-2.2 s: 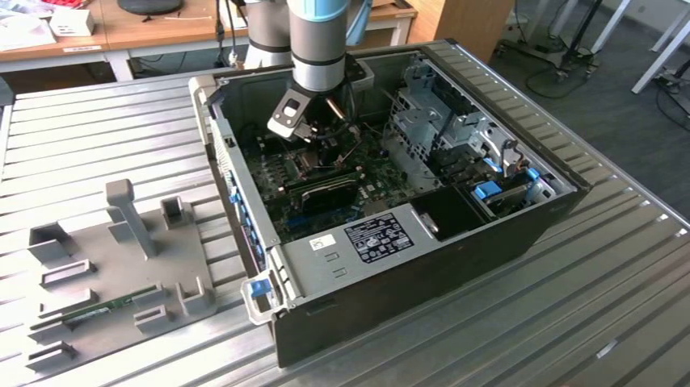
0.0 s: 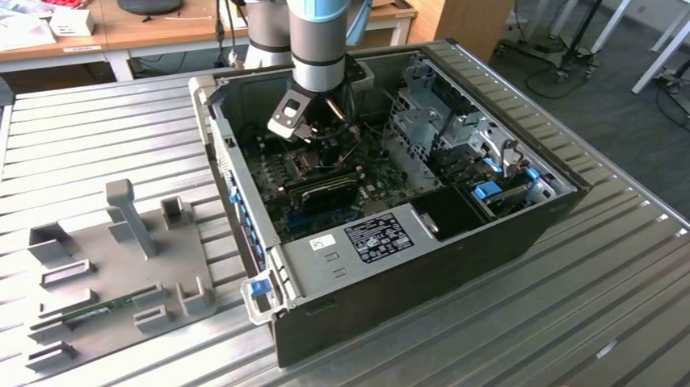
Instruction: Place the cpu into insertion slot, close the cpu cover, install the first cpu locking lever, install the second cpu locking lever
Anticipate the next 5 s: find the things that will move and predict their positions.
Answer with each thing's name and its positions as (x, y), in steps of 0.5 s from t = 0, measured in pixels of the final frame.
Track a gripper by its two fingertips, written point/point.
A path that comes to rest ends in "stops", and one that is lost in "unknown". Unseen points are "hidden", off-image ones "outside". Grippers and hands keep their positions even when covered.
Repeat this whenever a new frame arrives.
gripper: (326, 169)/(315, 151) (326, 165)/(315, 147) (326, 161)/(315, 143) (326, 158)/(315, 140) (326, 157)/(315, 139) (326, 157)/(315, 140) (324, 155)/(317, 144) (322, 151)/(320, 148) stops

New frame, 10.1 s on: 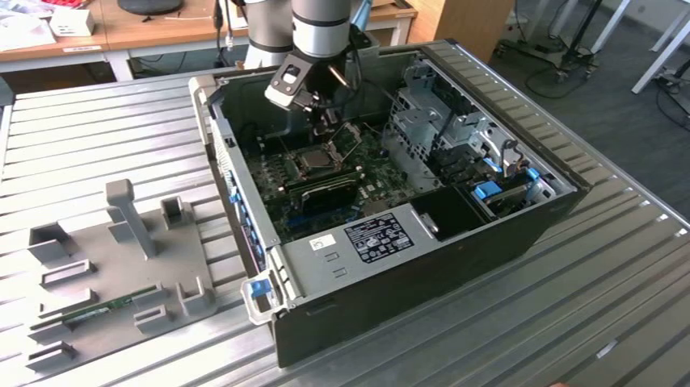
gripper: (319, 141)/(319, 141) (320, 137)/(320, 137) (320, 135)/(320, 135) (321, 134)/(321, 134) (325, 133)/(325, 133) (325, 133)/(325, 133) (325, 133)/(325, 133) (328, 132)/(328, 132) (333, 131)/(333, 131) (340, 129)/(340, 129) (348, 127)/(348, 127)

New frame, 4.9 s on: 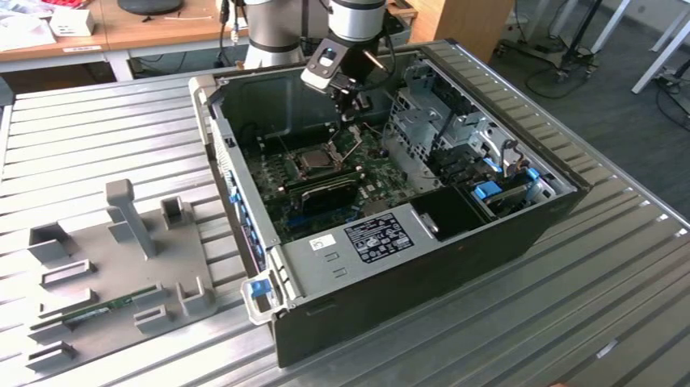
gripper: (347, 127)/(346, 127) (353, 125)/(353, 125) (358, 124)/(358, 124) (362, 123)/(362, 123) (366, 122)/(366, 122) (366, 124)/(366, 124) (366, 126)/(366, 126) (365, 129)/(365, 128) stops

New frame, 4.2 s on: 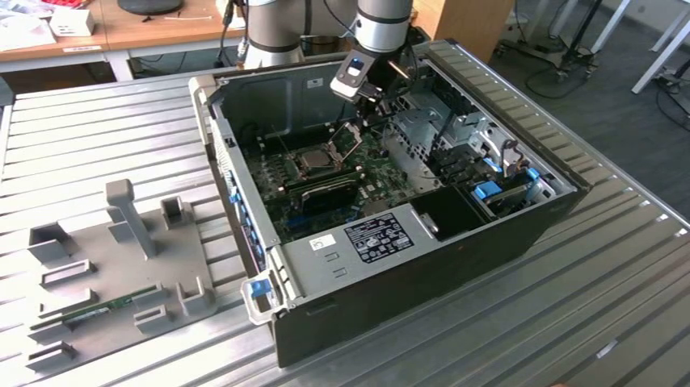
metal cpu cover frame: (344, 142) (341, 142) (339, 141) (336, 141) (333, 142) (329, 147) (324, 152) (320, 157) stops
gripper: (365, 131)/(365, 131) (365, 131)/(365, 131) (360, 132)/(360, 132) (351, 134)/(351, 134) (342, 136)/(342, 136) (335, 138)/(335, 138) stops

